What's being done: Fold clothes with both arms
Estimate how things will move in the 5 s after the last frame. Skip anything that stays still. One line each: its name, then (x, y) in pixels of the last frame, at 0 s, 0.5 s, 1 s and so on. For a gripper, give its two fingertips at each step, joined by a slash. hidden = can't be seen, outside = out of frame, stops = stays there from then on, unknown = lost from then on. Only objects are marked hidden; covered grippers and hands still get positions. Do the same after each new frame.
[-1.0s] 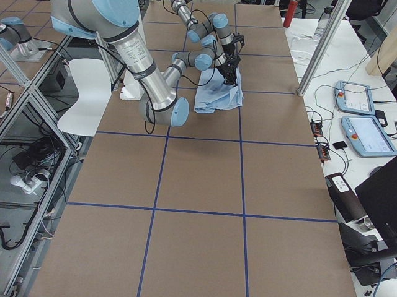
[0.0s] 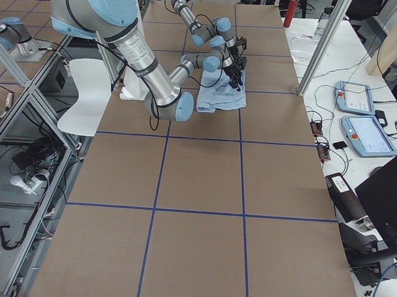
robot's left gripper: (238, 67)/(238, 72) (237, 60)/(236, 67) (238, 55)/(236, 61) (241, 41)/(237, 47) (243, 18)/(237, 25) outside/(233, 4) outside outside outside stops
robot's right gripper: (241, 86)/(240, 91) (241, 79)/(238, 88) (245, 78)/(242, 88) (244, 84)/(244, 94) (245, 98)/(247, 111) (241, 131)/(246, 147) (213, 174)/(216, 194) (199, 185)/(200, 206) stops

